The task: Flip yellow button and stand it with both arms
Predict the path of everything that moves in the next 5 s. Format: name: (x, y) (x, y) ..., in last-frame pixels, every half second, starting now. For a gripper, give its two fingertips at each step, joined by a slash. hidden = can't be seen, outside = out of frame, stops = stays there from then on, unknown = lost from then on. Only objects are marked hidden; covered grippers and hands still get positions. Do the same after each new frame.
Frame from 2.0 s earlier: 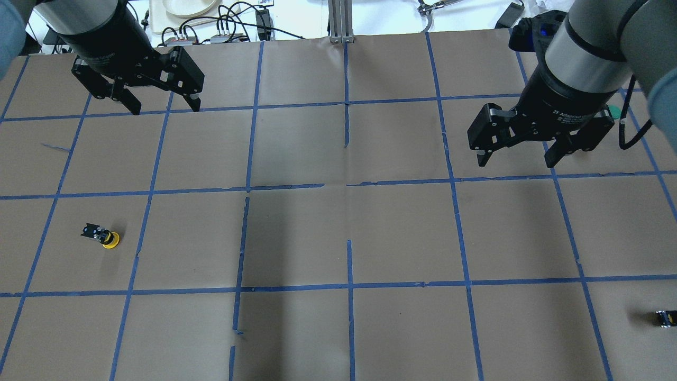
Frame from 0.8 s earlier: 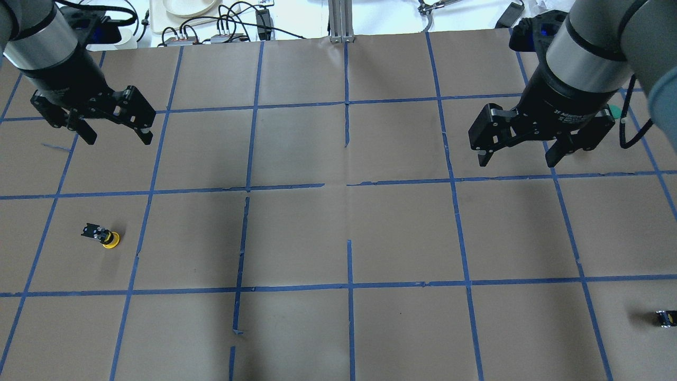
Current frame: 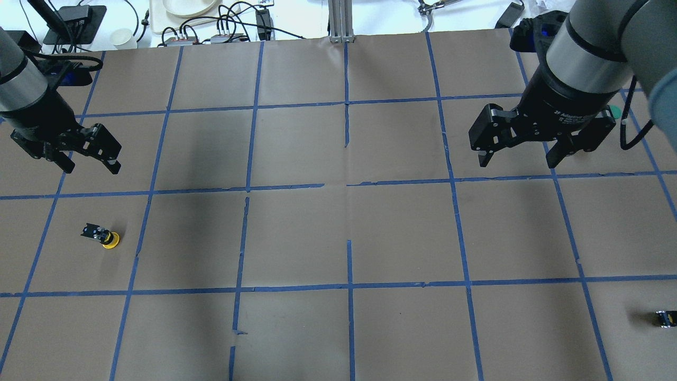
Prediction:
yellow push button: (102, 236) (102, 236) (102, 236) (102, 236) (102, 236) (102, 236) (102, 235) (102, 216) (151, 182) (234, 146) (287, 125)
robot's left gripper: (72, 170)/(113, 172) (64, 194)/(102, 201) (76, 220)/(111, 229) (74, 215)/(107, 225) (78, 221)/(111, 229) (80, 224)/(109, 232) (89, 225)/(103, 229) (86, 208)/(101, 212) (140, 171)/(153, 172) (229, 143)/(240, 139) (281, 127)/(288, 114)
robot's right gripper: (484, 161)/(546, 163) (481, 159)/(542, 162) (481, 158)/(543, 161) (481, 158)/(543, 161) (482, 158)/(544, 161) (486, 159)/(549, 162) (486, 160)/(549, 162) (486, 160)/(549, 162) (491, 150)/(552, 167) (460, 119)/(504, 159) (455, 73)/(480, 129)

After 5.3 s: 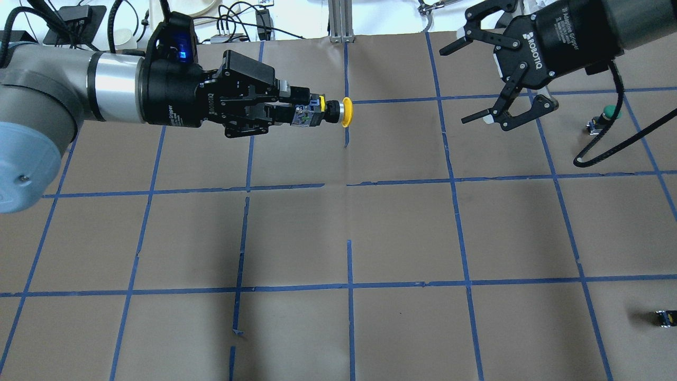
yellow push button: (320, 111) (333, 85) (336, 75) (337, 68) (337, 66) (337, 66) (337, 67) (337, 67) (336, 68) (335, 69) (358, 77)
robot's left gripper: (305, 117)/(310, 100) (319, 93)/(322, 71) (322, 81)/(323, 58) (323, 77)/(324, 54) (323, 75)/(323, 52) (323, 79)/(324, 56) (323, 77)/(323, 55) (323, 77)/(323, 55) (323, 80)/(322, 58) (323, 81)/(322, 59) (317, 94)/(315, 46)
robot's right gripper: (443, 58)/(463, 119) (409, 45)/(427, 112) (376, 44)/(394, 114) (367, 36)/(384, 109) (364, 31)/(379, 105) (361, 32)/(375, 101) (359, 40)/(372, 102) (358, 41)/(370, 102) (353, 50)/(360, 87) stops

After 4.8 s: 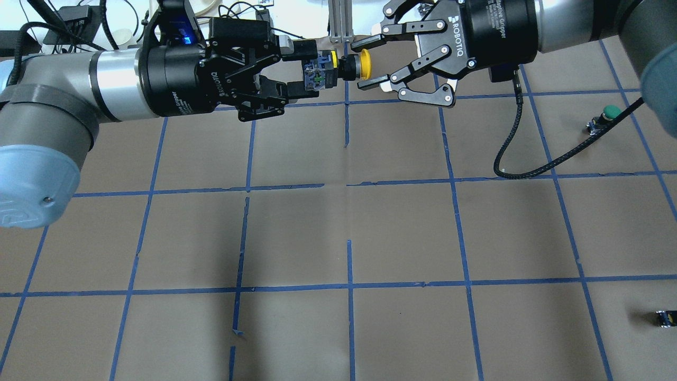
yellow push button: (335, 69) (382, 85) (428, 102) (470, 118) (562, 157) (620, 180) (627, 192) hidden hidden hidden hidden
robot's left gripper: (323, 83)/(323, 57) (314, 95)/(312, 40) (305, 120)/(314, 71) (280, 135)/(302, 96) (220, 152)/(258, 130) (151, 137)/(201, 127) (144, 126)/(198, 126) (143, 118)/(197, 122) (135, 110)/(190, 114) stops
robot's right gripper: (353, 51)/(359, 84) (363, 45)/(369, 78) (433, 62)/(441, 89) (498, 121)/(515, 138) (577, 153)/(597, 166) (620, 168)/(641, 179) (627, 175)/(647, 185) (640, 186)/(659, 197) (640, 191)/(659, 202) (636, 193)/(655, 204) (635, 194)/(655, 206)

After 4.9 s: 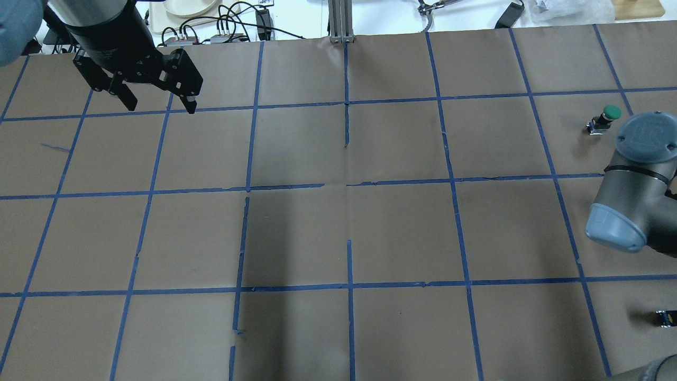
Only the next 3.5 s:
robot's right gripper: (635, 194)/(654, 205) (629, 188)/(665, 210) (624, 182)/(670, 206) (612, 157)/(668, 176) (535, 126)/(593, 139) (474, 143)/(535, 148) (470, 149)/(529, 154) (478, 148)/(538, 153)

